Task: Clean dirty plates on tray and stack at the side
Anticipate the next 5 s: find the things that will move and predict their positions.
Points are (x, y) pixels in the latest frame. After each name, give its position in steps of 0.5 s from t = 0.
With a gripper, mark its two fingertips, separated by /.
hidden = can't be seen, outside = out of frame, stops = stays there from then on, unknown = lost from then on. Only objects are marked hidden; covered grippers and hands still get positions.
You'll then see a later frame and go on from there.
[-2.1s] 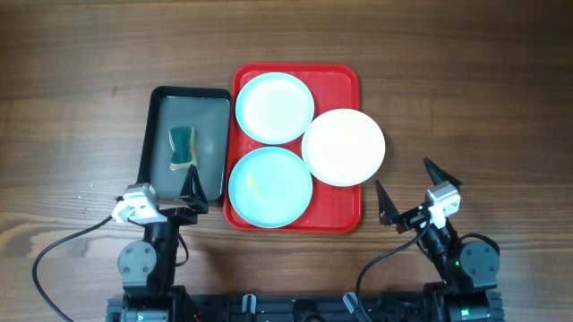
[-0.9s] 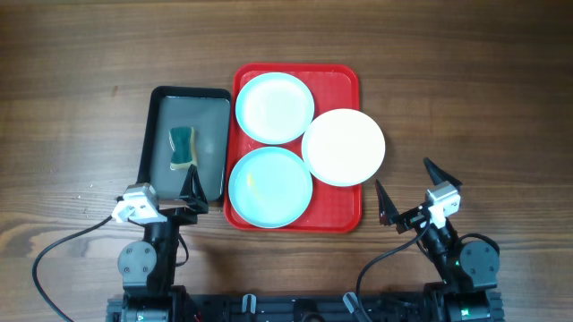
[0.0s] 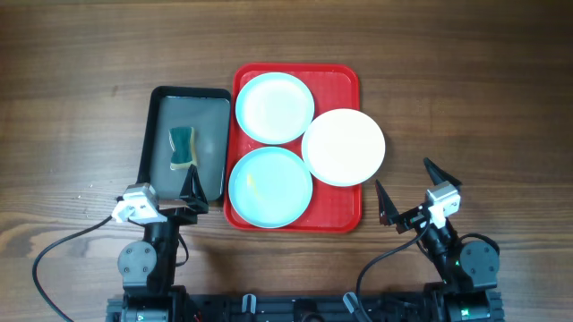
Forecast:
robot's left gripper: (149, 173)/(192, 166) (149, 173)/(192, 166) (149, 173)/(192, 166) (149, 173)/(192, 166) (149, 173)/(192, 166) (149, 173)/(192, 166) (149, 172)/(192, 166) (160, 174)/(202, 173) (130, 159)/(180, 147) (166, 150)/(206, 136) (158, 145)/(187, 132)
robot's right gripper: (378, 180)/(423, 159) (378, 180)/(423, 159) (378, 180)/(423, 159) (373, 183)/(417, 160) (373, 183)/(417, 160) (367, 188)/(410, 162) (367, 189)/(409, 163) (369, 188)/(409, 163) (372, 140)/(415, 124) (346, 134)/(363, 137) (325, 150)/(350, 147)

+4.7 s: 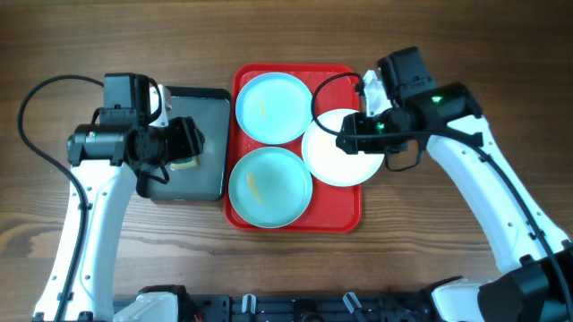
robot's left gripper: (173, 148)/(202, 138) (161, 150)/(189, 137) (162, 149)/(190, 135) (160, 150)/(191, 134) (156, 152)/(196, 132) (156, 152)/(196, 132) (156, 152)/(196, 132) (156, 152)/(196, 132) (156, 146)/(196, 125) (157, 145)/(194, 126) (169, 140)/(193, 134)
robot's right gripper: (338, 142)/(361, 142) (312, 161)/(335, 156) (312, 176)/(318, 175) (311, 182)/(317, 181) (308, 179)/(314, 178) (310, 180)/(313, 180) (309, 181)/(316, 180) (305, 179)/(310, 179) (307, 176)/(307, 176) (314, 172)/(314, 172) (315, 171)/(315, 171)

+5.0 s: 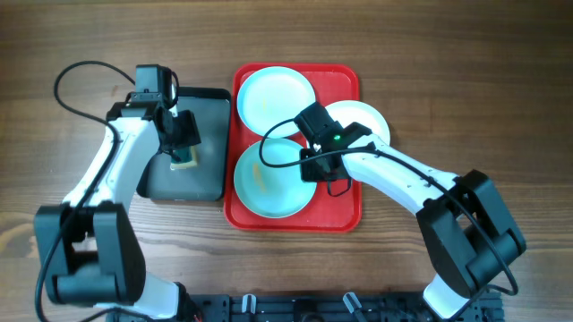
green and yellow sponge: (183, 148) (183, 148) (184, 148) (182, 144) (179, 137) (176, 134) (185, 142) (186, 140) (187, 142) stops
robot's left gripper: (169, 140)/(193, 134) (174, 147)/(192, 144) (186, 148)/(186, 148) (174, 125)/(174, 125) (173, 124)/(173, 124) (178, 127)/(178, 127) (187, 136)/(187, 136) (187, 134)/(187, 134) (188, 137)/(188, 137) stops

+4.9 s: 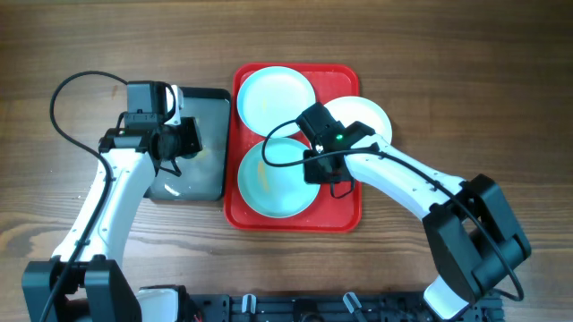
green and yellow sponge: (190, 143) (193, 143) (196, 142) (197, 141) (191, 136) (214, 147) (245, 162) (255, 171) stops
robot's left gripper: (191, 136)/(191, 136) (190, 136)/(191, 136) (200, 137)/(200, 137) (200, 136)/(200, 136) (193, 129)/(194, 129) (215, 133)/(216, 133) (261, 155)/(261, 155) (256, 170)/(256, 170) (252, 170)/(254, 169) (255, 171)/(256, 171) (260, 170)/(260, 170)

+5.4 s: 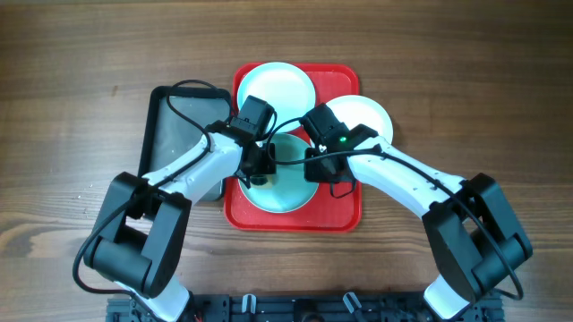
robot's left gripper: (264, 170)/(264, 170) (271, 173)/(272, 173) (269, 179)/(269, 179) (263, 165)/(265, 165) (250, 168)/(260, 168) (253, 165)/(255, 165) (261, 168)/(262, 168) (265, 158)/(265, 158) (244, 172)/(244, 172) (279, 179)/(280, 179) (258, 147)/(258, 147)

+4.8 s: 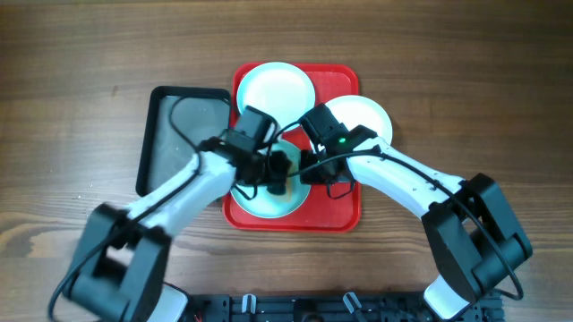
green and yellow sponge: (280, 178) (217, 155) (186, 147) (181, 147) stops
teal plate: (270, 178) (270, 178) (269, 178) (269, 178) (268, 178) (270, 179) (269, 174) (255, 143) (212, 112) (191, 105) (201, 95)
robot's left gripper: (284, 174)/(284, 174) (197, 137)/(197, 137) (177, 140)/(179, 140) (149, 119)/(191, 108) (107, 103)/(147, 80) (86, 123)/(123, 95) stops
robot's right gripper: (310, 175)/(310, 175) (310, 175)/(310, 175) (310, 175)/(310, 175) (307, 175)/(312, 175) (305, 175)/(313, 175) (302, 176)/(317, 176) (315, 178)/(315, 178) (302, 141)/(302, 141) (257, 105)/(257, 105) (226, 81)/(226, 81) (210, 71)/(210, 70)

